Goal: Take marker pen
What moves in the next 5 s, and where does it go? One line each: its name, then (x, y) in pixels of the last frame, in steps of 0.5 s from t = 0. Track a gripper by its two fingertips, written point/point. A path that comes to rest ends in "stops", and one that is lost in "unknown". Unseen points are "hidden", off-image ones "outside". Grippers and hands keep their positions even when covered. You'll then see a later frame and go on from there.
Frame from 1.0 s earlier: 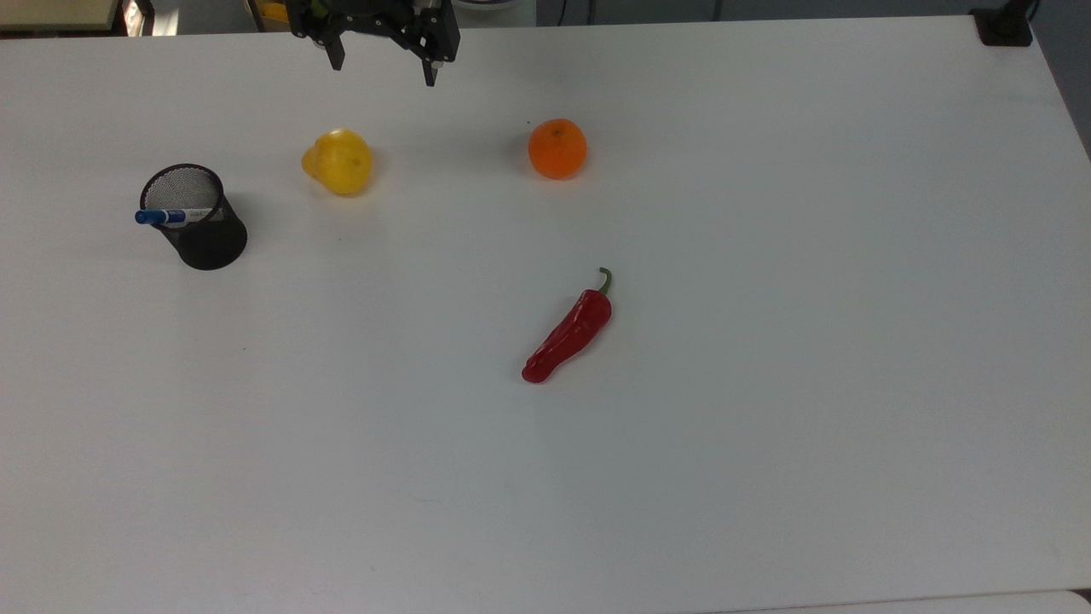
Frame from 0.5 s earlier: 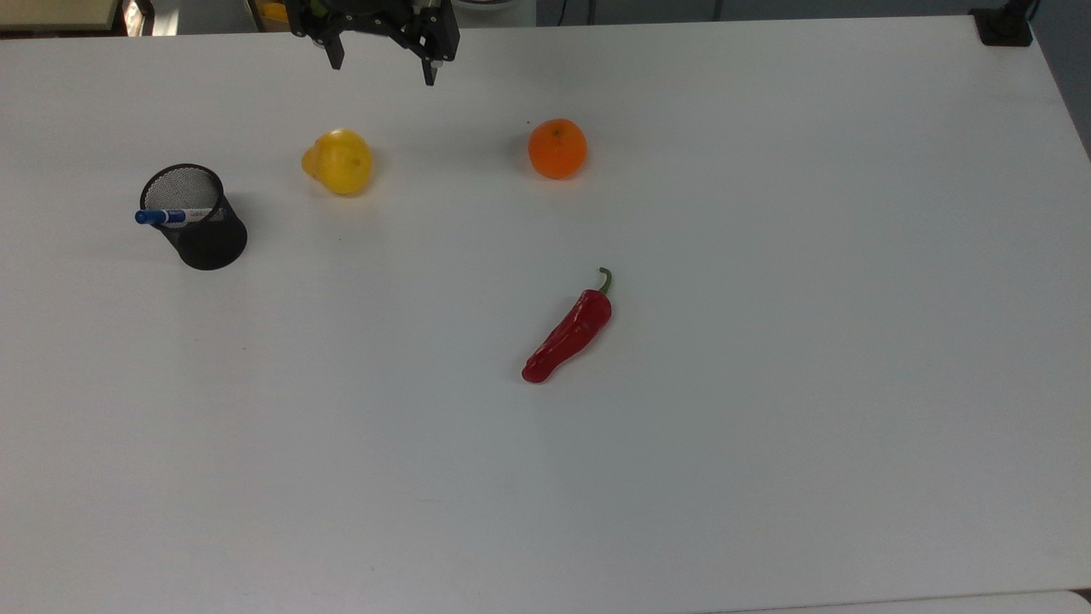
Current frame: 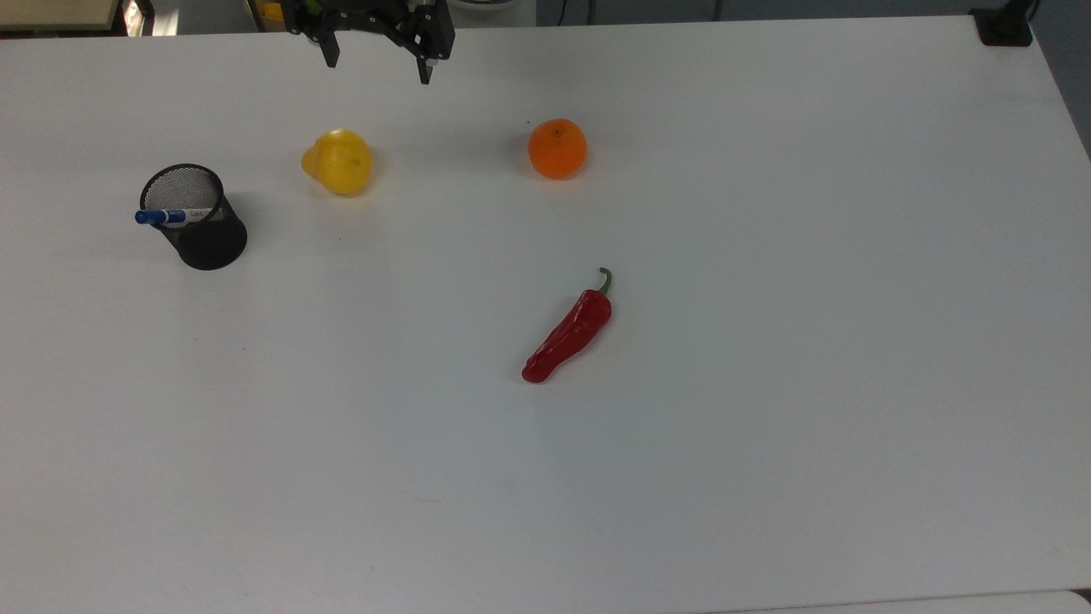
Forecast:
blue and white marker pen: (179, 217) (179, 217) (179, 217) (179, 217) (179, 217) (179, 217) (179, 217) (171, 215) (161, 212) (133, 205) (88, 189)
gripper: (338, 62)/(423, 77) (328, 56)/(413, 72) (257, 48)/(341, 71) (144, 82)/(222, 113) (107, 150)/(179, 183) (114, 186)/(164, 210) (121, 207)/(166, 229) (136, 220)/(150, 227) (132, 219)/(146, 226) (87, 203)/(102, 211) (27, 176)/(41, 184)

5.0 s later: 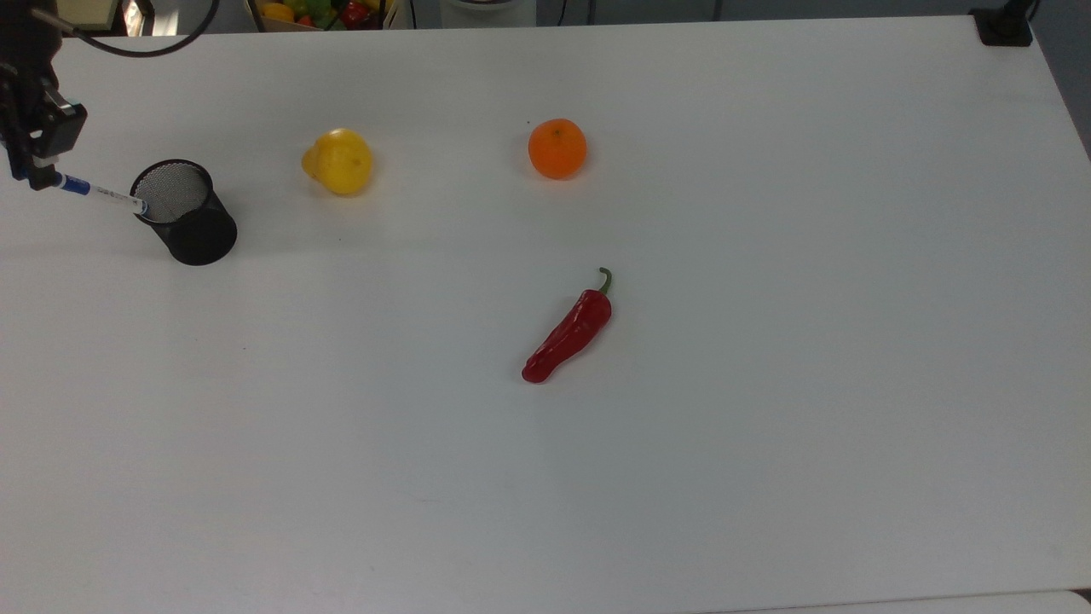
blue and white marker pen: (89, 189) (74, 177) (135, 171) (249, 174) (333, 173) (407, 178) (454, 185) hidden hidden (474, 205) (474, 205)
gripper: (29, 177)/(42, 185) (5, 160)/(18, 168) (67, 159)/(80, 166) (196, 174)/(212, 180) (293, 180)/(309, 185) (387, 201)/(403, 204) (449, 224)/(465, 226) (465, 236)/(481, 235) (455, 238)/(498, 236) (407, 221)/(484, 223) (325, 129)/(413, 141)

